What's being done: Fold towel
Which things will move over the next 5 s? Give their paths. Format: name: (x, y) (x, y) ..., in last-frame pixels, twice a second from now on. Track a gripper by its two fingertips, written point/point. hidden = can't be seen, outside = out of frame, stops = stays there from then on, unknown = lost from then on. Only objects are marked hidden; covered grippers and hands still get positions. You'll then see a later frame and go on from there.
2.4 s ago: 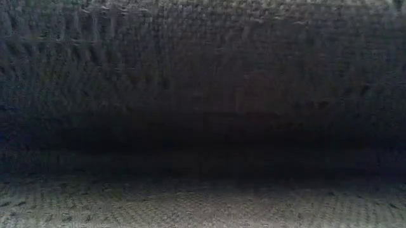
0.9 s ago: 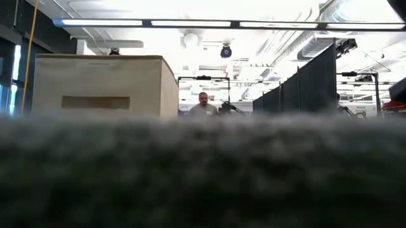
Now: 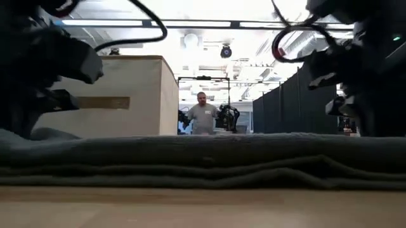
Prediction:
gray terry towel: (203, 161) (203, 159) (203, 156) (203, 154) (206, 154) (209, 153) (213, 153) (213, 153) (216, 152) (236, 143) (239, 130)
left gripper: (19, 144)/(8, 143) outside outside outside outside outside outside outside outside outside (89, 142)/(82, 144)
right gripper: (371, 146)/(382, 146) (344, 144)/(354, 144) (317, 143)/(326, 143) (291, 142)/(298, 142) (312, 136)/(325, 136) (334, 131)/(352, 130) (356, 125)/(379, 125) (351, 141)/(374, 142) (356, 143)/(367, 143) (341, 106)/(347, 105) (288, 65)/(294, 65)

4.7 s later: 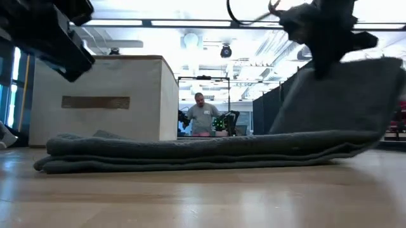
gray terry towel: (246, 133) (233, 128) (193, 130) (164, 132) (158, 139) (162, 147) (169, 147) stops
left gripper: outside (89, 142)/(82, 144) (91, 143)/(84, 145) (92, 144)/(85, 146) (90, 139)/(83, 140) (89, 132)/(83, 133) (95, 136)/(90, 138) (106, 118)/(102, 121) (116, 104)/(111, 108) (104, 138)/(99, 141) (126, 84)/(121, 89)
right gripper: (318, 79)/(323, 78) (268, 56)/(275, 57) (178, 65)/(184, 68) (120, 73)/(126, 78) (114, 60)/(127, 76) (140, 54)/(157, 81) (201, 107)/(213, 118) (222, 116)/(228, 118) (196, 101)/(202, 106) (198, 134)/(206, 135) (202, 102)/(207, 107)

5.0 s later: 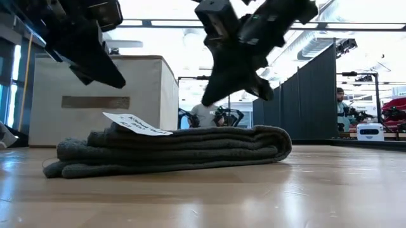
gray terry towel: (170, 149) (176, 149) (171, 151) (198, 150) (232, 142) (237, 141) (239, 142) (250, 142) (259, 142) stops
left gripper: (126, 84)/(121, 89) (101, 141)/(95, 144) outside outside outside outside outside outside outside outside outside
right gripper: (202, 102)/(207, 107) (251, 138)/(259, 139) (190, 97)/(194, 101) (230, 139)/(239, 140) (254, 137)/(262, 138) (235, 109)/(240, 111) (252, 148)/(259, 148) (272, 117)/(277, 119) (311, 88)/(314, 89) (405, 80)/(405, 76) (405, 125)/(405, 118)

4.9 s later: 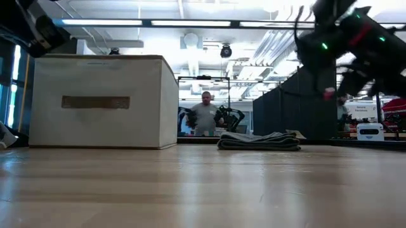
teal towel: hidden hidden hidden hidden (335, 122) (258, 118) (250, 121) (250, 129) (250, 133) stops
right gripper: (405, 120)/(405, 114) (405, 142)/(405, 136) (405, 150)/(405, 146) (393, 134)/(395, 131) (334, 105)/(340, 104) (267, 94)/(273, 94) (256, 106)/(261, 106) (255, 116)/(259, 115) (247, 92)/(251, 92) (233, 51)/(237, 52) (228, 10)/(233, 11)

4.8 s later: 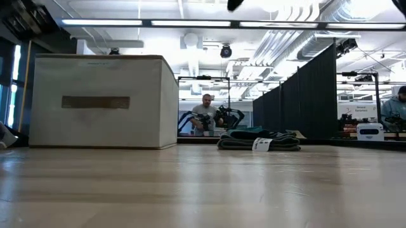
gray checked towel: (3, 135) (3, 135) (3, 135) (3, 135) (3, 136) (71, 120) (156, 99) (232, 88) (187, 98) (187, 127) (206, 138)
left gripper: outside outside outside outside outside outside outside outside (62, 13)/(56, 13) (75, 27)/(69, 27) (86, 18)/(81, 19)

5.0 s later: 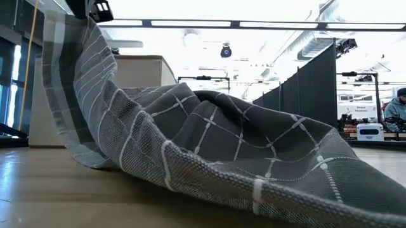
gray checked towel: (206, 138) (206, 139) (206, 146) (181, 109) (163, 75) (159, 82) (165, 93) (133, 89) (173, 83) (232, 76) (203, 79)
left gripper: (86, 18)/(81, 19) (79, 15)/(73, 15) (77, 14)/(71, 14) (74, 18)/(68, 18) (85, 11)/(79, 11) outside outside outside outside outside outside
right gripper: outside outside (405, 174)/(405, 171) (374, 95)/(382, 92) outside outside outside outside outside outside outside

